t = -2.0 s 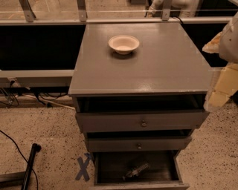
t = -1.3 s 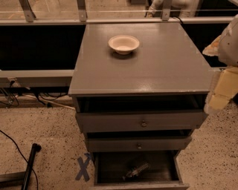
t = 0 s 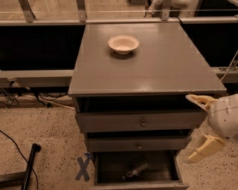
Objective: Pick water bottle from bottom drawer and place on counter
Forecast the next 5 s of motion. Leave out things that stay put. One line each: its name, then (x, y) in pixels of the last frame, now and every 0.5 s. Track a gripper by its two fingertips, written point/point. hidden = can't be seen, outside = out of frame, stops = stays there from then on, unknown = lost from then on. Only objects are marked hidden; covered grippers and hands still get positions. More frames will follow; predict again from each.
robot gripper: (187, 97)/(185, 161) (176, 117)/(173, 173) (168, 135)/(166, 185) (163, 137)/(165, 187) (159, 141)/(168, 188) (156, 145)/(171, 189) (151, 146)/(170, 189) (143, 153)/(164, 189) (139, 157)/(162, 189) stops

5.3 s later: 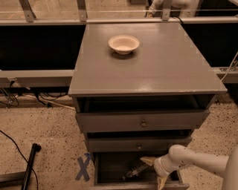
robot gripper: (141, 158)/(159, 189) (141, 159)/(155, 184) (142, 160)/(151, 177) (142, 161)/(149, 178) (142, 160)/(148, 178) (141, 160)/(147, 178) (141, 161)/(147, 179) (140, 161)/(146, 178) (140, 161)/(145, 175) (139, 161)/(143, 172) (138, 163)/(141, 173)

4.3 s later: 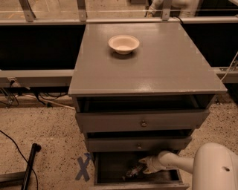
clear plastic water bottle: (136, 170) (134, 171) (133, 172) (133, 173) (135, 172) (138, 173) (140, 175) (139, 176) (136, 175) (135, 172) (136, 170)
robot gripper: (139, 161)/(144, 172) (138, 163)/(142, 173) (138, 165)/(141, 175) (138, 166)/(142, 176) (141, 165)/(144, 175) (145, 166)/(147, 176) (148, 168)/(149, 178) (147, 169)/(149, 179) (144, 169)/(145, 178) (142, 167)/(143, 175) (142, 165)/(143, 173)

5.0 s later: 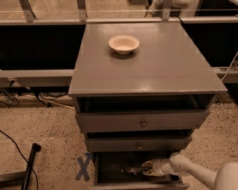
clear plastic water bottle: (136, 170) (135, 172) (136, 174) (136, 175) (135, 174) (136, 175) (141, 175) (144, 175) (147, 172) (152, 167) (159, 161)
robot gripper: (142, 165)/(143, 173) (142, 162)/(144, 177) (142, 160)/(145, 181) (142, 161)/(145, 181) (142, 163)/(144, 179) (142, 166)/(144, 179) (148, 167)/(148, 180) (152, 166)/(152, 179) (155, 163)/(155, 176) (161, 157)/(160, 171) (170, 151)/(169, 163)

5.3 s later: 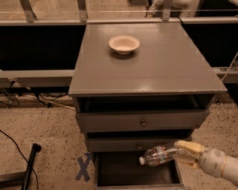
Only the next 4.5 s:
clear plastic water bottle: (164, 154) (171, 137) (174, 124) (177, 112) (174, 105) (175, 88) (172, 75) (167, 70) (164, 67) (163, 66)
robot gripper: (175, 144)/(174, 157) (181, 125)/(180, 140) (185, 112)/(183, 128) (189, 99)/(186, 116) (187, 91)/(185, 109) (187, 74)/(185, 93) (185, 62)/(184, 82) (179, 58)/(179, 77) (176, 55)/(176, 75) (176, 54)/(175, 73)

